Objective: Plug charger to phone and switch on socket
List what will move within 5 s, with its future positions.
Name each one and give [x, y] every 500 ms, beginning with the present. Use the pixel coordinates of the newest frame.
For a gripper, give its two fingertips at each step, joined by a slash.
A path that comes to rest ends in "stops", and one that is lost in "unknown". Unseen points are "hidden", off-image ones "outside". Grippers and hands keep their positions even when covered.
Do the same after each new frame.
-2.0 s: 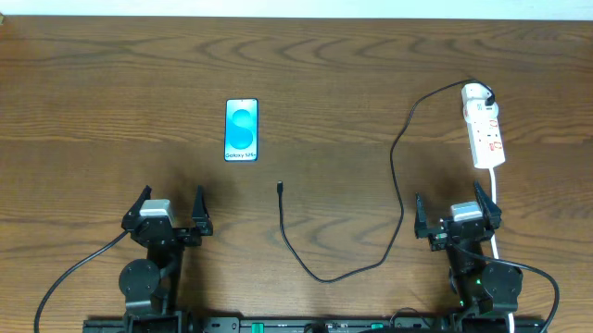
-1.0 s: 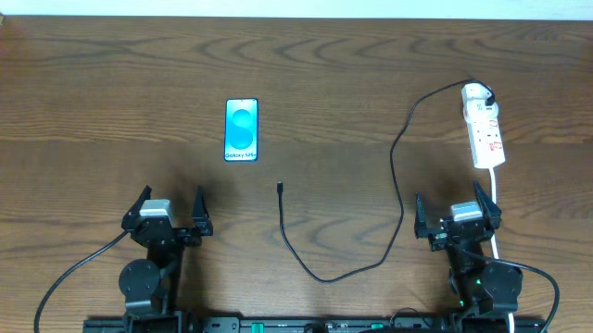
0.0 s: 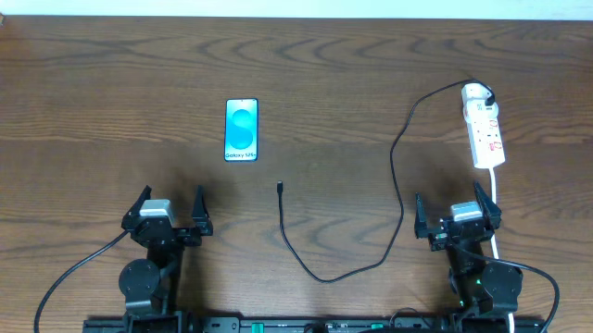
robot's left gripper: [153, 190]/[200, 189] [153, 190]/[200, 189] [153, 190]/[200, 189] [153, 189]/[200, 188] [157, 186]/[204, 187] [151, 167]/[199, 167] [153, 151]/[201, 147] [181, 157]/[223, 157] [181, 144]/[224, 142] [183, 111]/[231, 106] [197, 104]/[241, 100]

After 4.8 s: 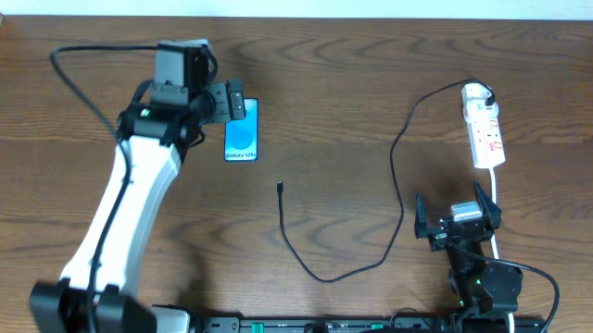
blue-screen smartphone: [242, 130] [242, 130] [242, 130] [242, 130] [242, 130] [242, 130] [242, 130] [241, 131] [240, 134] [242, 140] [246, 147]
robot's left gripper: [191, 98]/[238, 94] [205, 107]/[246, 104] [216, 124]/[254, 121] [223, 126]/[261, 125] [223, 129]/[261, 127] [222, 129]/[261, 127] [227, 128]/[256, 127] [227, 128]/[256, 126] [224, 130]/[253, 129] [234, 138]/[264, 132] [232, 142]/[263, 130]

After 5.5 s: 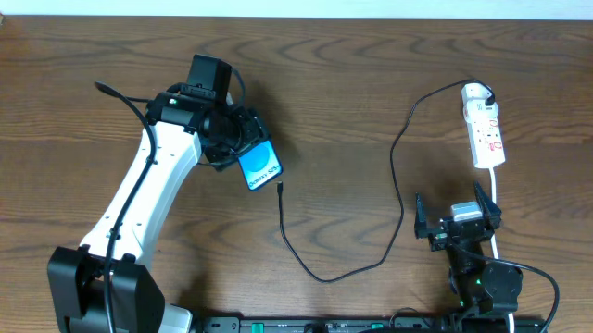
blue-screen smartphone: [249, 154] [259, 151] [270, 147] [270, 145] [270, 143] [270, 139] [269, 136] [268, 133] [267, 132] [272, 134] [280, 138]
robot's left gripper: [240, 156]/[268, 136] [262, 159]/[286, 137] [267, 155]/[288, 129] [267, 155]/[289, 128] [268, 152]/[289, 125] [269, 147]/[290, 121] [266, 142]/[287, 116] [261, 139]/[282, 113] [260, 139]/[282, 113] [264, 141]/[286, 115] [270, 143]/[293, 118]
robot's right gripper: [419, 194]/[472, 183] [419, 194]/[472, 183] [427, 186]/[459, 191] [438, 182]/[449, 195] [414, 192]/[436, 191] [378, 190]/[404, 175] [292, 202]/[326, 184] [275, 172]/[301, 160] [269, 150]/[285, 147] [273, 144]/[285, 143] [278, 144]/[282, 143]

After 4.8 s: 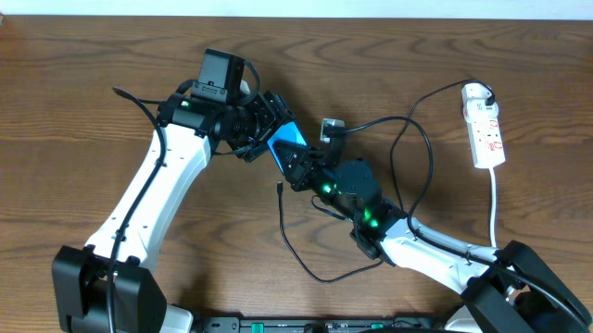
blue-screen smartphone: [279, 138] [281, 138] [284, 138] [291, 135] [298, 133] [295, 142] [289, 154] [287, 170] [280, 177] [274, 176] [271, 174]
robot's left gripper: [270, 143]/[293, 118] [270, 142]/[292, 117] [269, 141]/[292, 118] [223, 135]/[246, 114] [152, 206]/[185, 192] [186, 188]/[202, 167] [241, 194]/[245, 171] [252, 187]/[256, 165] [261, 185]/[266, 163] [259, 184]/[264, 162] [259, 180]/[262, 165]
robot's right gripper: [276, 144]/[282, 143] [282, 143]/[282, 143] [286, 143]/[286, 143] [305, 133]/[305, 133] [304, 140]/[304, 140] [299, 146]/[299, 146] [286, 155]/[286, 155] [285, 174]/[285, 174] [277, 182]/[277, 182] [273, 180]/[273, 181] [270, 180]/[270, 180]

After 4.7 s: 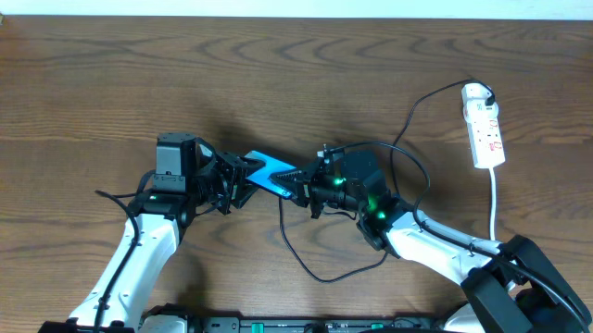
blue-screen smartphone: [271, 174] [270, 174] [268, 174] [267, 174] [264, 176] [254, 178] [248, 181] [250, 179] [251, 178] [246, 166] [242, 157]
robot's left gripper: [259, 182]/[263, 164] [259, 179]/[261, 166] [259, 176]/[260, 168] [259, 172]/[259, 169] [254, 171]/[255, 169] [241, 177]/[241, 175] [236, 177]/[236, 176] [234, 177]/[234, 176] [239, 175]/[239, 174] [235, 166]/[236, 164] [228, 150]/[228, 149]
robot's right gripper: [271, 179]/[271, 179] [270, 180]/[270, 180] [269, 180]/[269, 180] [270, 178]/[270, 179] [267, 178]/[269, 185] [265, 178]/[269, 192] [260, 178]/[279, 197] [271, 184]/[295, 199] [277, 189]/[301, 203] [284, 193]/[305, 204] [292, 203]/[315, 212]

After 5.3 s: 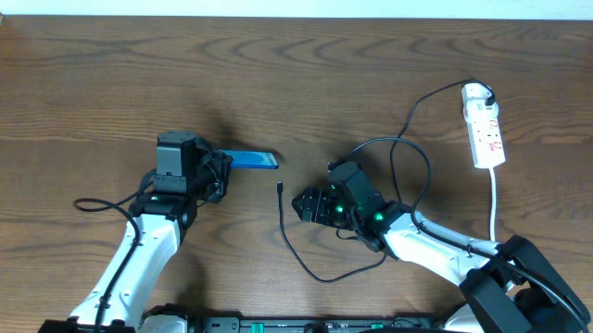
blue-screen smartphone: [244, 158] [233, 191] [236, 187] [240, 170] [222, 166] [214, 165] [215, 164] [223, 156] [251, 136] [284, 132] [281, 139]
black charger cable: [382, 188] [382, 188] [382, 188] [382, 188] [382, 188] [381, 188] [382, 187] [387, 188] [399, 191] stops
robot's left gripper: [228, 159]/[229, 158] [217, 191]/[217, 190] [220, 184]/[220, 182] [223, 169]/[223, 167] [208, 166]/[208, 164] [198, 165]/[198, 164] [200, 165]/[200, 164] [206, 151]/[206, 149] [241, 135]/[241, 134] [277, 125]/[277, 124] [269, 127]/[269, 127]
robot's right gripper: [294, 202]/[321, 208] [295, 201]/[323, 207] [295, 201]/[323, 207] [292, 202]/[319, 206] [279, 201]/[301, 200] [265, 197]/[277, 199] [272, 204]/[272, 204] [286, 198]/[286, 198] [311, 220]/[311, 220] [319, 217]/[319, 217] [312, 224]/[312, 224]

